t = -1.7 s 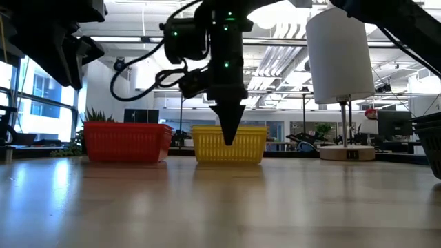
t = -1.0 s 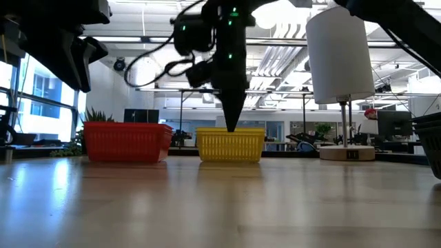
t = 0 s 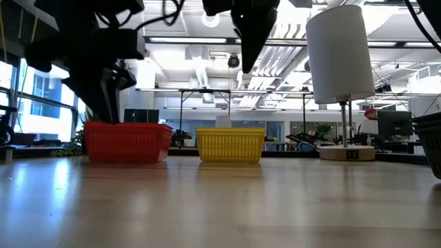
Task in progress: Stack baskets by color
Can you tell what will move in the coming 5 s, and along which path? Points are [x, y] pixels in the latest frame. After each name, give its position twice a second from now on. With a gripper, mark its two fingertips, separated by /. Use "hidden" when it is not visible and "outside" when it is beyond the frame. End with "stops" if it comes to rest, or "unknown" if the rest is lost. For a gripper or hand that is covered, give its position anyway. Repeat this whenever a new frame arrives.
red basket stack: [127, 142] [131, 142] [134, 142] stops
black basket stack: [437, 143] [437, 143] [437, 143] [437, 143] [437, 143] [437, 143] [437, 143] [437, 143] [437, 143] [437, 143] [425, 146]
robot's left gripper: [117, 116]/[112, 115] [123, 135]/[119, 136] [131, 136]/[129, 137] [130, 136]/[127, 136] [123, 135]/[118, 134] [123, 134]/[119, 134] [123, 134]/[119, 134] [124, 134]/[120, 133] [138, 129]/[134, 128] [147, 125]/[144, 124] [147, 125]/[143, 124]
robot's right gripper: [246, 73]/[247, 74] [255, 71]/[255, 72] [257, 71]/[257, 72] [267, 66]/[266, 68] [311, 91]/[307, 91] [392, 51]/[382, 56] outside outside outside outside outside

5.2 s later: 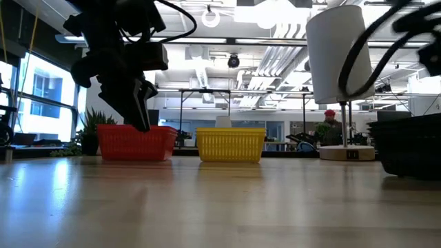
black basket stack: [420, 147] [399, 147] [378, 147] [363, 147] [356, 147] [349, 147] stops
robot's left gripper: [147, 125]/[143, 124] [149, 124]/[145, 123] [150, 123]/[146, 123] [149, 124]/[145, 124] [149, 124]/[145, 124] [149, 124]/[145, 124] [152, 89]/[148, 86] [139, 67]/[135, 62] [125, 61]/[120, 55] [114, 51]/[107, 44] [108, 46]/[100, 40]
robot's right gripper: outside outside [378, 162]/[381, 155] [379, 156]/[381, 149] [384, 143]/[385, 136] [369, 140]/[371, 133] [352, 104]/[356, 99] [342, 96]/[347, 97] [326, 62]/[325, 67] [335, 20]/[333, 25] [348, 30]/[344, 37]

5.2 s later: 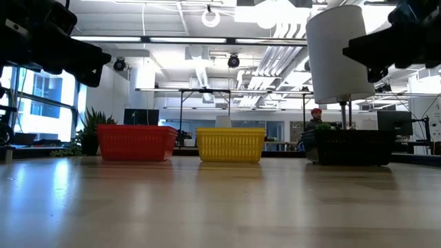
robot's right gripper: [346, 44]/[341, 51] [349, 59]/[344, 65] stops

